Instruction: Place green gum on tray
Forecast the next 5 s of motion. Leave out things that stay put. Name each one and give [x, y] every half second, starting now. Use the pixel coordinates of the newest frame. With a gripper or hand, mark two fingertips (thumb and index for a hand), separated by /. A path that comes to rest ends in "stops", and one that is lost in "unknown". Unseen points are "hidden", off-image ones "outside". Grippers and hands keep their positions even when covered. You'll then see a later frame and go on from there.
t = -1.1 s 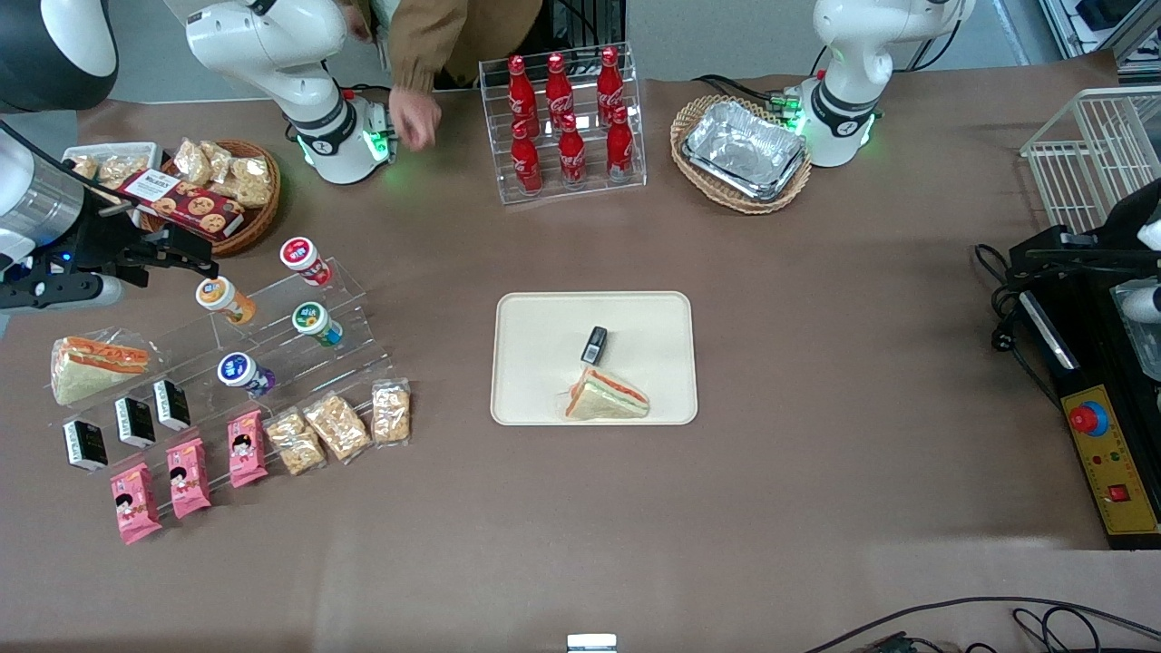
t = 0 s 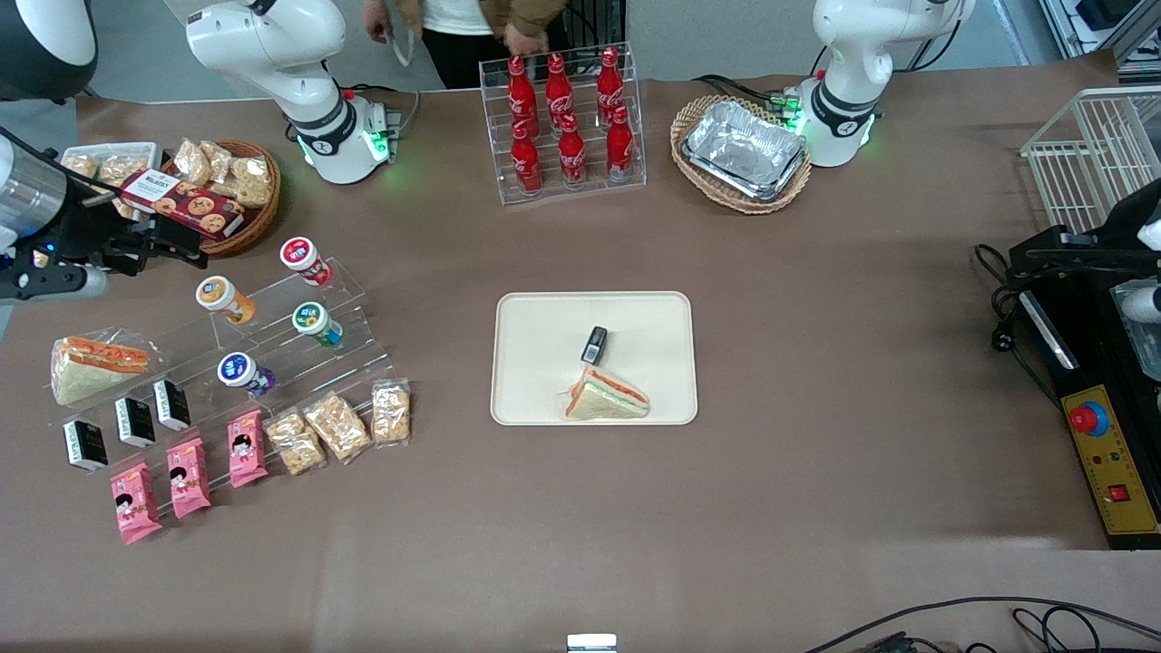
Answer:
green gum bottle: [317, 325] [317, 325] [317, 325] [317, 325] [317, 325] [317, 325] [315, 325] [287, 309] [253, 272] [317, 235] [440, 245]
human hand on the left: [386, 33]/[381, 42] outside [404, 18]/[397, 29] outside outside [370, 11]/[363, 18] outside outside outside outside outside
human hand on the right: [513, 45]/[526, 54] [584, 54]/[591, 63] [567, 30]/[576, 37] [492, 17]/[504, 26] [469, 8]/[480, 16] [390, 9]/[401, 14] outside outside outside outside outside
gripper: [142, 270]/[205, 262] [151, 265]/[213, 257] [200, 281]/[256, 273] [265, 312]/[318, 299] [284, 323]/[333, 307] [298, 325]/[344, 308] [306, 326]/[334, 314] [270, 313]/[302, 300] [205, 265]/[242, 249] [290, 216]/[330, 207] [434, 225]/[472, 222]

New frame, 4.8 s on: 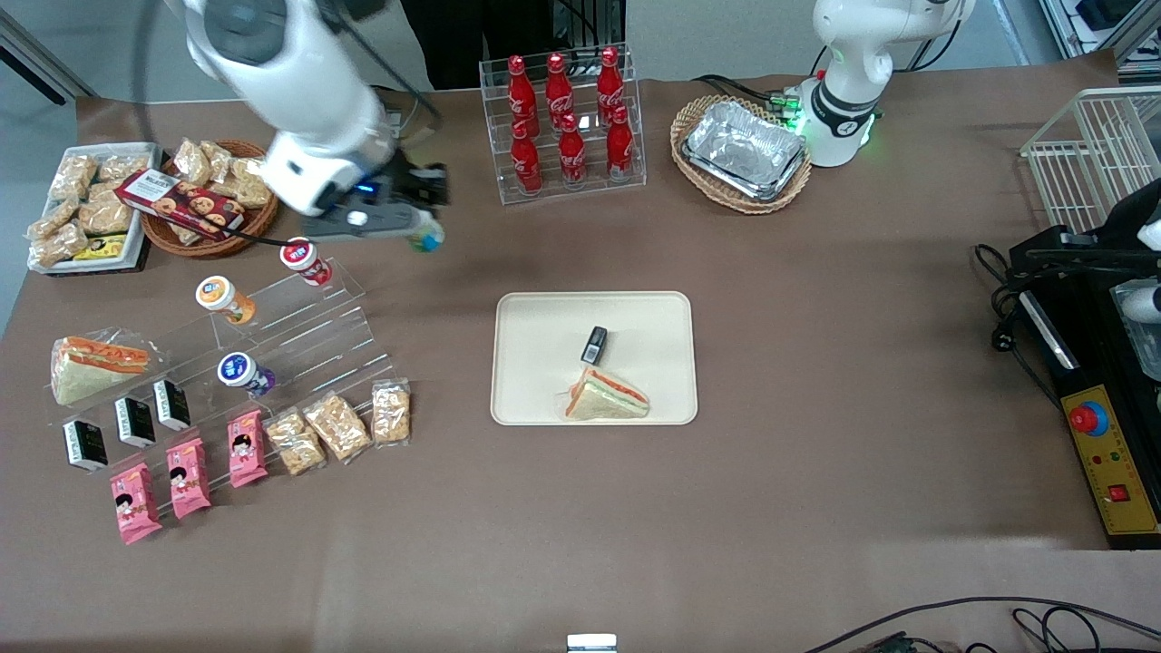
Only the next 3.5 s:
green gum bottle: [419, 232] [487, 274] [523, 297] [529, 306] stops
gripper: [396, 214]/[435, 210] [486, 265]/[520, 264] [503, 288]/[533, 286] [524, 300]/[551, 298] [515, 301]/[559, 298] [478, 309]/[528, 305] [322, 298]/[383, 288] [160, 269]/[225, 258]

